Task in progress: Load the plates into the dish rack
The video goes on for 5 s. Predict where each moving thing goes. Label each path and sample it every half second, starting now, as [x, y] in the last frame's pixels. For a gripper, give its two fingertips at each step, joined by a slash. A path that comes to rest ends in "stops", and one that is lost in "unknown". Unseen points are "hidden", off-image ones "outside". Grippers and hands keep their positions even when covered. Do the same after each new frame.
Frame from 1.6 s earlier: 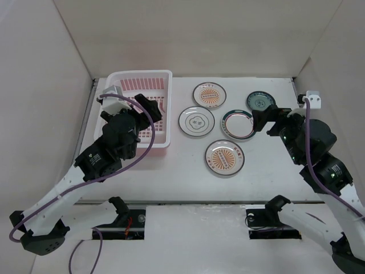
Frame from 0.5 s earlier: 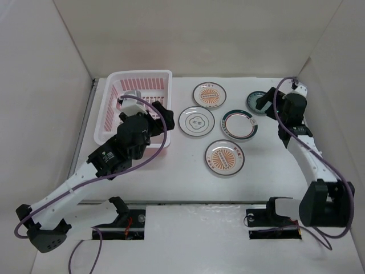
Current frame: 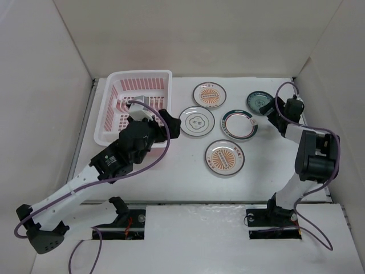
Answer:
small teal patterned plate: [261, 102] [261, 102] [261, 102] [261, 102] [260, 102] [260, 102] [258, 101] [256, 100] [257, 94] [254, 76] [229, 87]
robot's left gripper: [158, 123]/[180, 120] [161, 125]/[183, 124] [160, 125]/[182, 123] [153, 123]/[175, 120] [152, 124]/[174, 122] [150, 124]/[172, 122] [148, 125]/[171, 122] [149, 125]/[171, 122] [159, 126]/[182, 124] [174, 107]/[196, 107] [190, 88]/[207, 93]
robot's right gripper: [261, 109]/[272, 119] [263, 104]/[272, 114] [264, 102]/[272, 112] [266, 106]/[274, 116] [266, 106]/[274, 114] [267, 108]/[271, 112] [269, 109]/[269, 109] [267, 110]/[267, 110] [270, 102]/[270, 102] [267, 83]/[267, 83] [244, 88]/[244, 88]

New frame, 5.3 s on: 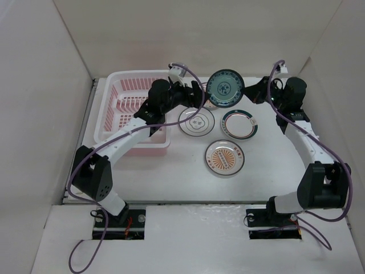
small teal patterned plate: [225, 88] [217, 94] [203, 82] hidden hidden hidden hidden hidden hidden hidden [115, 99]
robot's left gripper: [195, 90]/[210, 95] [204, 92]/[206, 92] [190, 81]/[191, 81] [123, 68]/[124, 68] [109, 84]/[110, 84] [110, 85]/[111, 85] [111, 91]/[112, 91] [112, 95]/[113, 96] [108, 97]/[116, 98] [99, 90]/[119, 91] [107, 66]/[129, 62]
robot's right gripper: [241, 89]/[241, 89] [233, 93]/[233, 93] [223, 96]/[233, 93] [213, 100]/[228, 97] [203, 106]/[219, 100] [200, 109]/[215, 102] [199, 109]/[214, 102] [198, 110]/[213, 102] [197, 110]/[212, 102] [200, 107]/[215, 99] [231, 92]/[244, 94]

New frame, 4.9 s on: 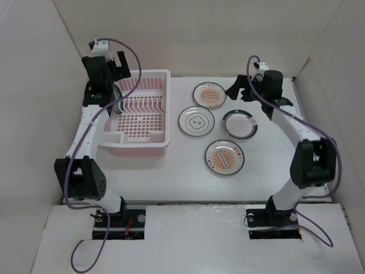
orange sunburst plate: [209, 95] [209, 95] [209, 95] [209, 95] [207, 95] [210, 86] [205, 79] [198, 80] [192, 85] [188, 88] [158, 77]
robot's left gripper: [102, 67]/[124, 64] [138, 72]/[158, 71] [146, 78]/[166, 77] [144, 78]/[164, 77] [143, 78]/[163, 77] [145, 81]/[165, 80] [155, 82]/[173, 83] [170, 85]/[188, 88] [167, 84]/[185, 86] [178, 83]/[179, 83] [145, 69]/[146, 69]
robot's right gripper: [226, 92]/[240, 92] [227, 91]/[238, 94] [223, 95]/[231, 99] [219, 97]/[224, 100] [222, 99]/[222, 99] [224, 96]/[224, 96] [229, 69]/[229, 69] [211, 87]/[211, 87] [212, 82]/[212, 82] [207, 85]/[207, 85] [204, 88]/[214, 87]

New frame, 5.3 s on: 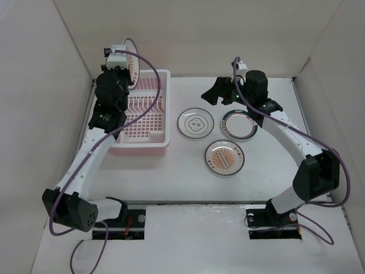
orange sunburst plate: [130, 64] hidden [121, 93] [122, 95] stops
robot's left gripper: [120, 63]/[121, 63] [111, 80]/[112, 80] [115, 85]/[116, 85] [117, 90]/[118, 90] [116, 93]/[120, 93] [110, 92]/[126, 93] [109, 78]/[131, 79] [113, 71]/[136, 70] [132, 86]/[153, 87] stops
robot's right gripper: [202, 95]/[216, 93] [196, 107]/[211, 102] [195, 109]/[209, 103] [194, 109]/[209, 104] [194, 110]/[209, 104] [194, 110]/[209, 104] [197, 108]/[212, 103] [207, 107]/[218, 106] [205, 109]/[215, 109] [204, 114]/[210, 115] [206, 117]/[208, 118]

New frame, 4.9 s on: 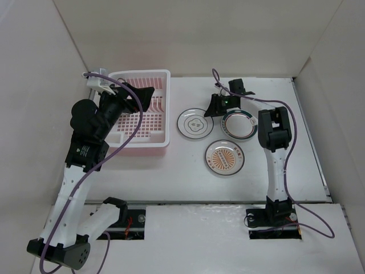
white plate with thin dark outline: [195, 124] [193, 126] [198, 106] [200, 94] [198, 94] [193, 91] [143, 66] hidden hidden hidden hidden
robot's left gripper: [133, 86]/[153, 87] [132, 87]/[152, 88] [136, 90]/[156, 89] [160, 90]/[177, 90] [180, 90]/[185, 91] [179, 85]/[180, 85] [132, 63]/[133, 64] [125, 84]/[126, 84] [123, 87]/[124, 88] stops
robot's right gripper: [205, 117]/[208, 117] [207, 120]/[207, 120] [213, 100]/[213, 100] [218, 83]/[218, 83] [215, 85]/[215, 85] [210, 85]/[217, 82] [212, 97]/[226, 96] [209, 99]/[222, 98] stops

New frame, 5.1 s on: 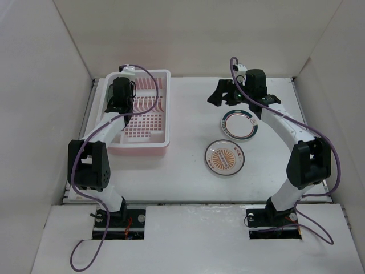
robot's left gripper: [122, 90]/[123, 90] [123, 88]/[124, 88] [123, 87]/[124, 87] [127, 92]/[128, 92] [127, 93]/[129, 93] [125, 94]/[133, 95] [122, 85]/[137, 87] [146, 61]/[168, 65] [155, 66]/[176, 71] stops
robot's right gripper: [208, 100]/[221, 98] [207, 100]/[220, 98] [207, 101]/[220, 99] [207, 101]/[220, 99] [207, 101]/[220, 99] [206, 101]/[220, 99] [207, 101]/[220, 99] [249, 114]/[261, 123] [249, 123]/[260, 133] [247, 123]/[254, 131] [249, 127]/[252, 130]

